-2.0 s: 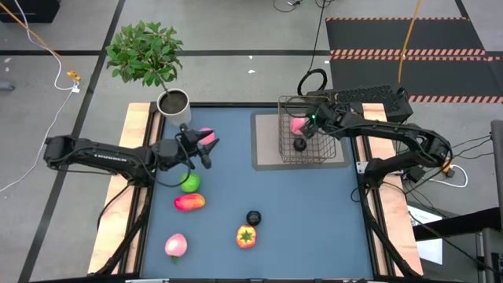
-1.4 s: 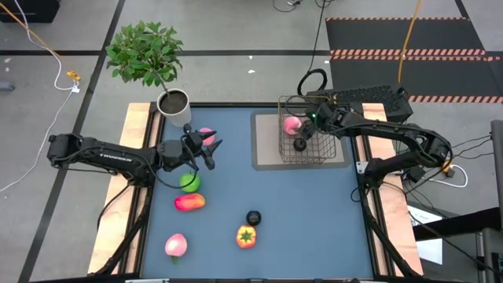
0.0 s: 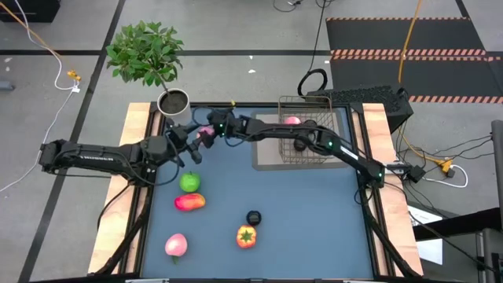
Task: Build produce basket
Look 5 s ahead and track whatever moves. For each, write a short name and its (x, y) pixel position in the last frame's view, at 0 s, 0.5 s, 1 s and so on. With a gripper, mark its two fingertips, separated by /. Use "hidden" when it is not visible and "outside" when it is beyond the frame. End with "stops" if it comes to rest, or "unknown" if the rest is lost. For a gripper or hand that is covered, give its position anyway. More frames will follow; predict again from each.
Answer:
pink peach: (206, 135) (207, 135) (204, 136) (204, 136) (229, 119) (266, 119) (279, 122) (282, 117) (292, 121) (304, 129) (311, 138)
robot's left gripper: (200, 125)/(207, 132) (200, 121)/(207, 129) (200, 121)/(207, 129) (201, 124)/(207, 132) (205, 130)/(210, 138) (214, 131)/(220, 138) (220, 129)/(225, 135) (219, 128)/(225, 134) (216, 137)/(222, 144) stops
robot's right gripper: (199, 133)/(210, 121) (200, 136)/(211, 125) (202, 146)/(211, 135) (203, 145)/(209, 135) (224, 128)/(232, 116) (268, 126)/(276, 115) (279, 131)/(287, 120) (281, 125)/(289, 114) (289, 128)/(298, 117) (304, 136)/(313, 126) (305, 135)/(317, 122)

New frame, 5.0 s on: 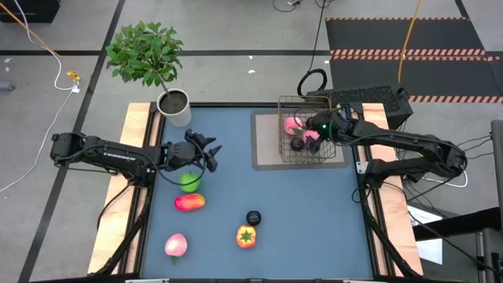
pink peach: (311, 138) (313, 147) (314, 152) stops
dark mangosteen: (253, 218) (253, 218) (253, 218) (253, 218) (257, 212) (274, 178) (299, 139) (305, 135) stops
robot's left gripper: (216, 139)/(222, 146) (216, 139)/(221, 146) (214, 141)/(220, 148) (213, 144)/(218, 151) (213, 145)/(218, 151) (212, 146)/(217, 152) (212, 148)/(218, 155) (213, 145)/(218, 152) (213, 147)/(218, 153) (213, 145)/(219, 151) (215, 142)/(220, 149)
robot's right gripper: (305, 135)/(317, 122) (284, 163)/(286, 144) (264, 219)/(256, 199) (256, 229)/(247, 210) (255, 222)/(250, 211) (266, 182)/(265, 169) (298, 128)/(305, 118) (303, 135)/(310, 125) (296, 136)/(304, 123) (268, 190)/(267, 172) (249, 238)/(240, 218)

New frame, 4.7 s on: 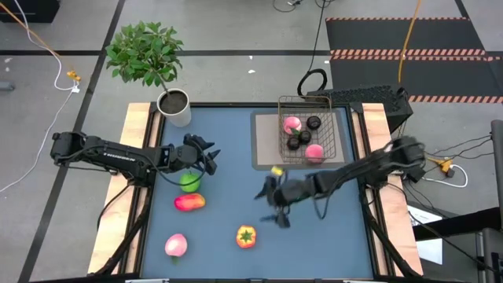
orange-red persimmon: (246, 237) (247, 239) (247, 240) (248, 236) (250, 230) (246, 235) (242, 240) (237, 245) (219, 253) (201, 260) (187, 266)
robot's left gripper: (215, 144)/(220, 150) (214, 141)/(220, 148) (213, 144)/(218, 150) (214, 148)/(219, 155) (215, 151)/(220, 157) (214, 148)/(219, 154) (212, 149)/(217, 155) (211, 149)/(216, 156) (210, 150)/(216, 156) (210, 150)/(215, 156) (200, 146)/(206, 152)
robot's right gripper: (258, 217)/(254, 197) (251, 247)/(239, 229) (250, 245)/(241, 231) (259, 219)/(252, 207) (260, 203)/(256, 191) (258, 229)/(249, 211) (253, 250)/(241, 235) (250, 247)/(240, 236) (233, 239)/(227, 222) (207, 207)/(206, 188) (202, 201)/(204, 181)

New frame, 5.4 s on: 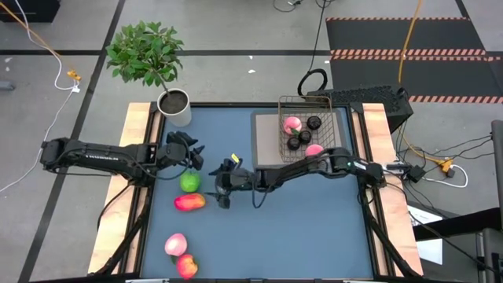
red-orange mango: (189, 202) (189, 202) (189, 202) (189, 202) (189, 202) (189, 202) (188, 201) (186, 201) (185, 202) (194, 199) (230, 168)
green apple: (189, 182) (189, 182) (189, 182) (184, 180) (175, 178) (168, 177) (168, 178) (173, 175) stops
robot's left gripper: (198, 140)/(204, 146) (195, 137)/(201, 142) (194, 134)/(200, 140) (197, 136)/(202, 143) (192, 150)/(196, 157) (190, 159)/(194, 165) (191, 163)/(196, 168) (197, 161)/(202, 167) (198, 160)/(203, 167) (197, 161)/(202, 168) (193, 163)/(198, 169)
robot's right gripper: (205, 191)/(208, 173) (188, 183)/(191, 166) (188, 185)/(190, 167) (192, 187)/(192, 172) (189, 183)/(190, 167) (191, 193)/(190, 177) (190, 212)/(189, 193) (194, 210)/(193, 192) (194, 205)/(194, 193) (196, 200)/(196, 192) (231, 182)/(231, 173)

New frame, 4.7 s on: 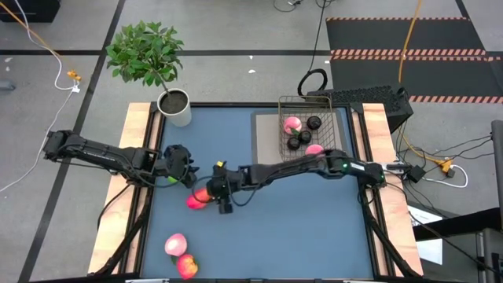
red-orange mango: (200, 197) (250, 149) (272, 140) (295, 131) stops
green apple: (176, 175) (176, 175) (176, 175) (177, 175) (177, 175) (178, 175) (179, 177) (180, 179) (184, 179) (200, 173) (222, 160)
robot's left gripper: (194, 162)/(199, 168) (194, 162)/(200, 168) (201, 161)/(206, 168) (202, 152)/(208, 163) (186, 160)/(196, 171) (178, 163)/(190, 172) (175, 167)/(188, 175) (176, 173)/(188, 180) (179, 174)/(189, 180) (200, 166)/(207, 173) (222, 152)/(224, 162)
robot's right gripper: (208, 198)/(207, 189) (256, 155)/(259, 147) (300, 132)/(306, 126) (298, 136)/(308, 125) (285, 143)/(290, 126) (273, 145)/(279, 128) (273, 144)/(278, 128) (273, 146)/(277, 129) (272, 147)/(277, 129) (269, 150)/(274, 133) (261, 172)/(260, 151)

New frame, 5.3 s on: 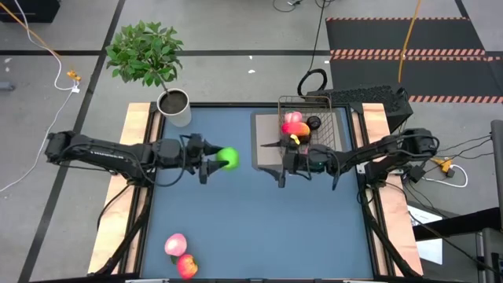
green apple: (227, 158) (233, 156) (242, 157) (242, 154) (242, 150) (242, 153) (242, 153) (243, 154) (243, 157) (247, 163) (251, 167)
robot's left gripper: (226, 149)/(228, 161) (232, 148)/(234, 160) (240, 148)/(242, 161) (240, 145)/(242, 157) (239, 144)/(242, 155) (240, 145)/(242, 156) (239, 144)/(242, 155) (240, 145)/(242, 156) (240, 150)/(242, 162) (245, 155)/(247, 169) (249, 157)/(249, 172)
robot's right gripper: (257, 167)/(260, 146) (256, 169)/(258, 148) (252, 173)/(253, 152) (251, 171)/(255, 151) (253, 156)/(261, 136) (254, 162)/(260, 143) (251, 170)/(254, 151) (246, 168)/(250, 151) (243, 169)/(248, 150) (240, 167)/(245, 146) (240, 171)/(244, 150)

